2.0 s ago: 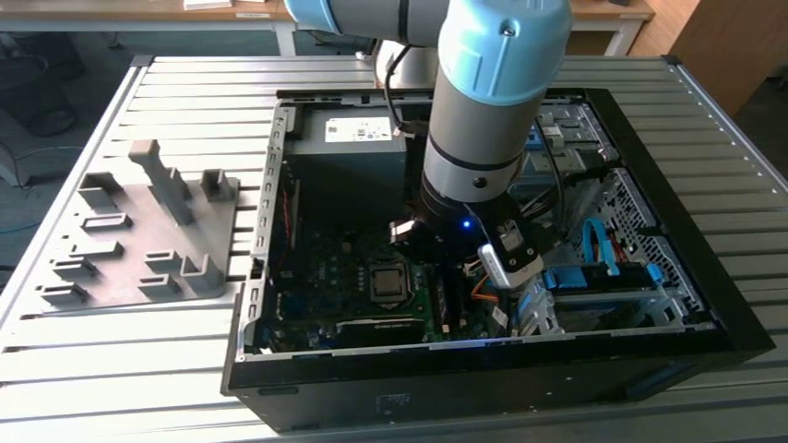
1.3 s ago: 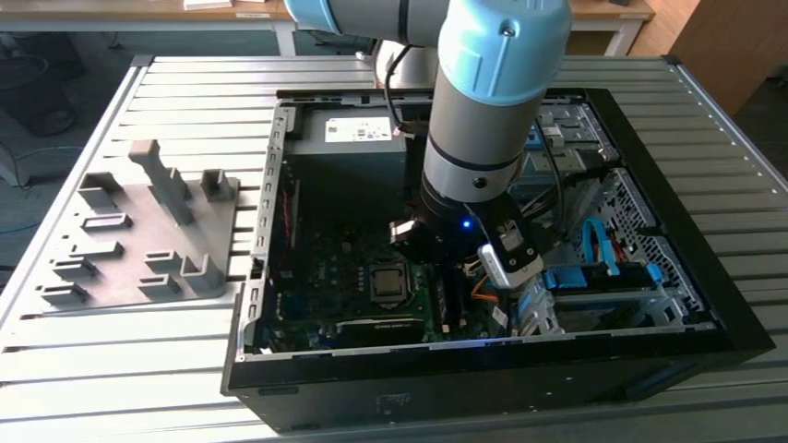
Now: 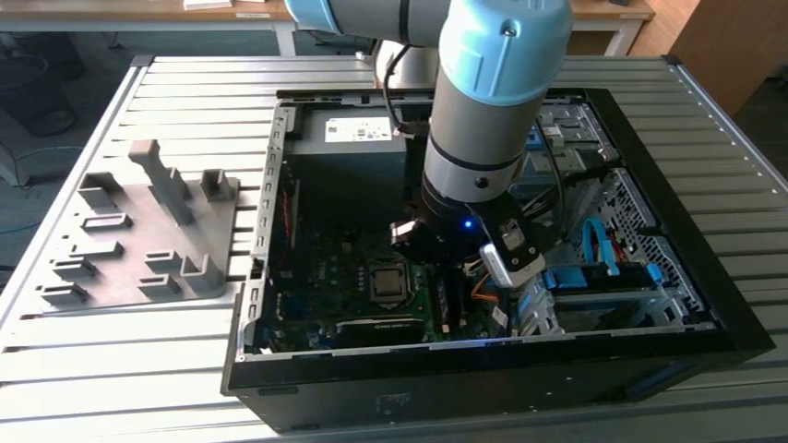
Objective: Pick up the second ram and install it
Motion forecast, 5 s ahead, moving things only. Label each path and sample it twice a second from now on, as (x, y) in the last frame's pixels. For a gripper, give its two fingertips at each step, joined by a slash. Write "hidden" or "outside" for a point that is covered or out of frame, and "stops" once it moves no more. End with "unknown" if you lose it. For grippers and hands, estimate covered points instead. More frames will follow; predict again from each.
gripper: (441, 275)/(438, 275) (442, 275)/(439, 275) (442, 275)/(439, 275) (442, 275)/(439, 275) (441, 275)/(438, 276) (441, 276)/(438, 276) (441, 276)/(438, 277) (444, 276)/(436, 277) (447, 276)/(433, 276) (449, 267)/(435, 268) (448, 257)/(440, 257)

